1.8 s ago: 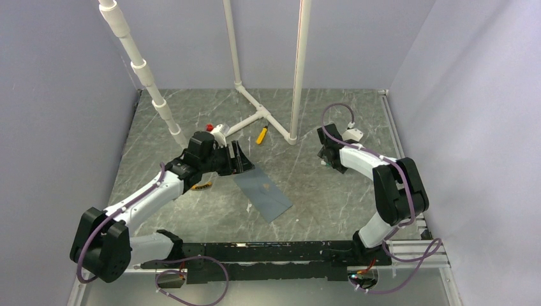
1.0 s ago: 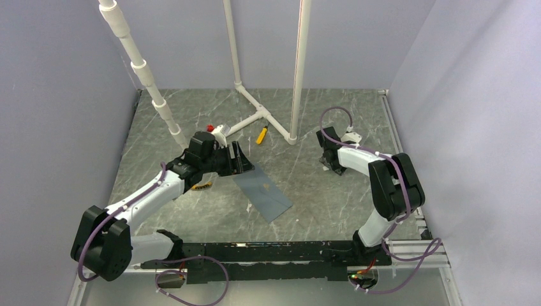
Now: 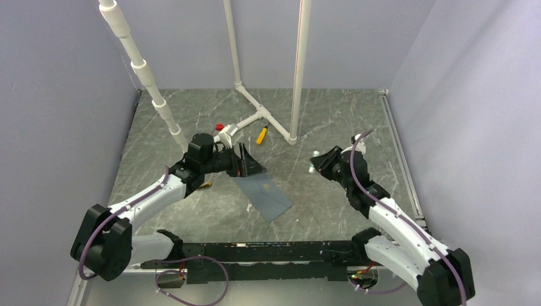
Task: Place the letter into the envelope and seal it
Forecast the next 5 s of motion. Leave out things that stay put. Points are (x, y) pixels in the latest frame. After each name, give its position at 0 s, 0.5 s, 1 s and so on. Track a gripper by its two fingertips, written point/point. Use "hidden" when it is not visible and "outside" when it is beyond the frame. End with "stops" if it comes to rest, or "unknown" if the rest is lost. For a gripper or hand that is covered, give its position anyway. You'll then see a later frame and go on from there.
green and white glue stick: (314, 162) (291, 159) (279, 159) (277, 160) (277, 162) (277, 169) (276, 177) (276, 180) (276, 183) (274, 186) (271, 188)
robot's left gripper: (254, 169)/(266, 170) (277, 169)/(282, 173) (280, 171)/(283, 173) (281, 170)/(283, 172) (282, 170)/(283, 171) (278, 182)/(279, 183) (277, 180)/(279, 185) (282, 176)/(284, 179) (282, 182)/(282, 183) (278, 182)/(278, 184) (277, 188)/(277, 190)
robot's right gripper: (312, 159)/(316, 161) (281, 156)/(284, 156) (277, 158)/(279, 158) (275, 160)/(277, 160) (274, 160)/(277, 160) (272, 159)/(283, 156) (274, 164)/(277, 163) (275, 166)/(278, 165) (275, 168)/(283, 166) (273, 171)/(278, 169) (272, 179)/(273, 177)

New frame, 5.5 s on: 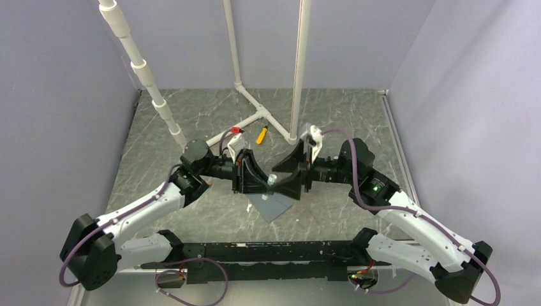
green and white glue stick: (269, 187) (266, 172) (265, 171) (265, 175) (266, 176) (267, 176) (266, 170) (272, 176) (270, 154) (269, 154) (269, 162)
robot's left gripper: (275, 188)/(274, 190) (271, 170)/(272, 171) (268, 170)/(270, 171) (269, 169)/(270, 171) (273, 191)/(272, 194) (274, 174)/(274, 177) (271, 162)/(272, 165) (277, 177)/(277, 180) (275, 155)/(277, 157) (273, 147)/(275, 147) (271, 148)/(273, 149)
robot's right gripper: (269, 186)/(272, 168) (266, 154)/(277, 154) (263, 155)/(268, 155) (263, 158)/(266, 158) (267, 186)/(267, 181) (260, 166)/(271, 153) (265, 153)/(267, 152) (267, 168)/(269, 165) (280, 161)/(294, 150) (267, 170)/(282, 161) (266, 156)/(269, 154)

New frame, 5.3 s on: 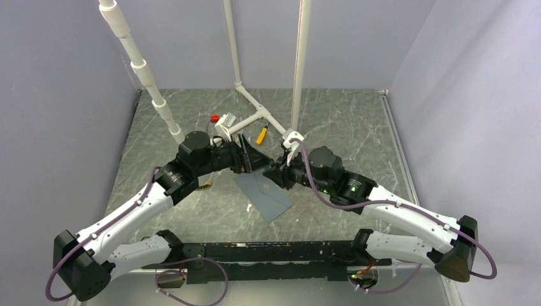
green and white glue stick: (270, 167) (267, 183) (265, 188) (264, 188) (254, 181) (243, 177) (241, 177) (241, 178) (241, 178) (253, 175) (268, 171)
small translucent glue cap: hidden (336, 159) (336, 159) (336, 159) hidden hidden (336, 159) (336, 159) (335, 160) (321, 156) (296, 163)
robot's left gripper: (262, 159)/(273, 160) (261, 179)/(267, 179) (262, 189)/(265, 189) (263, 190)/(264, 190) (260, 186)/(262, 186) (237, 175)/(240, 174) (238, 177)/(241, 177) (238, 177)/(241, 177) (238, 177)/(241, 177) (248, 176)/(251, 176) (268, 168)/(270, 167)
robot's right gripper: (265, 171)/(268, 168) (266, 188)/(267, 183) (266, 192)/(267, 188) (265, 196)/(266, 192) (265, 197)/(272, 178) (324, 152)/(344, 155) (333, 161)/(347, 165) (335, 156)/(343, 158) (335, 158)/(338, 159) (326, 151)/(328, 152) (287, 161)/(289, 161)

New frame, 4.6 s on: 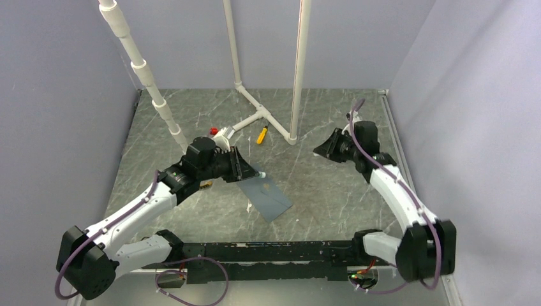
green and white glue stick: (258, 174) (272, 169) (274, 170) (274, 168) (274, 167) (272, 168) (270, 169) (269, 170) (267, 169) (265, 163) (266, 161)
small translucent glue cap: (315, 155) (288, 166) (281, 166) (281, 167) (281, 168) (279, 170) (278, 172) (277, 174) (277, 172) (280, 163) (277, 164)
robot's left gripper: (255, 173)/(258, 173) (270, 168)/(271, 167) (271, 168)/(272, 168) (271, 165)/(273, 165) (270, 166)/(271, 165) (268, 166)/(268, 166) (267, 166)/(267, 166) (267, 161)/(267, 162) (265, 156)/(266, 157) (263, 151)/(264, 151) (264, 151)/(265, 150)
robot's right gripper: (316, 151)/(318, 152) (287, 161)/(288, 160) (282, 162)/(284, 162) (282, 164)/(283, 164) (280, 165)/(282, 165) (278, 166)/(279, 166) (276, 167)/(277, 167) (274, 169)/(274, 169) (282, 163)/(283, 163) (279, 155)/(280, 155) (276, 159)/(277, 159)

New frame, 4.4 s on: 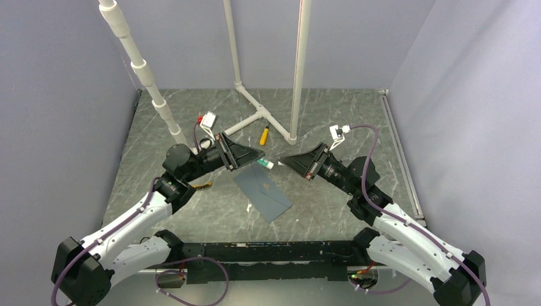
green and white glue stick: (265, 163) (266, 162) (266, 159) (265, 153) (263, 147) (260, 147) (259, 150) (262, 162) stops
small translucent glue cap: (281, 163) (277, 164) (275, 163) (274, 157) (271, 149) (267, 150) (266, 152) hidden hidden hidden hidden
robot's left gripper: (263, 152)/(264, 152) (264, 151)/(265, 151) (264, 149)/(265, 149) (263, 144)/(263, 143) (261, 137)/(261, 136) (258, 132)/(257, 131) (257, 144)/(257, 144) (255, 145)/(255, 144) (258, 157)/(257, 156) stops
robot's right gripper: (280, 157)/(281, 157) (276, 158)/(277, 157) (274, 159)/(275, 159) (272, 154)/(273, 154) (270, 145)/(270, 146) (264, 139)/(264, 139) (264, 149)/(264, 149) (262, 148)/(262, 149) (260, 158)/(266, 162) (268, 165)/(272, 166) (266, 165)/(266, 165)

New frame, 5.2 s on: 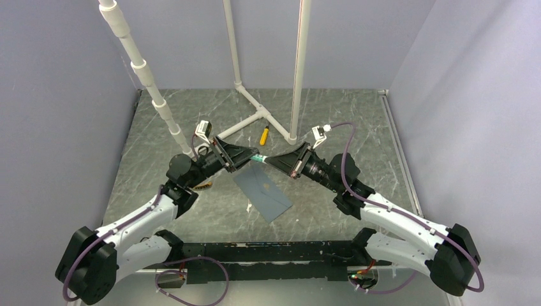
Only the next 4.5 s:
green and white glue stick: (260, 158) (262, 155) (261, 153) (259, 176) (260, 177) (271, 171) (274, 166) (275, 163) stops
robot's left gripper: (259, 152)/(259, 151) (261, 147)/(261, 147) (264, 140)/(263, 140) (261, 161)/(263, 161) (264, 172)/(268, 171) (266, 164)/(270, 163) (261, 160)/(272, 157) (254, 150)/(274, 147) (204, 149)/(230, 145) (153, 164)/(182, 161)
robot's right gripper: (265, 160)/(266, 160) (266, 156)/(266, 156) (262, 156)/(263, 155) (278, 165)/(288, 165) (297, 168)/(312, 172) (299, 171)/(315, 175) (299, 173)/(314, 176) (299, 174)/(315, 178) (320, 159)/(345, 168) (334, 159)/(361, 168)

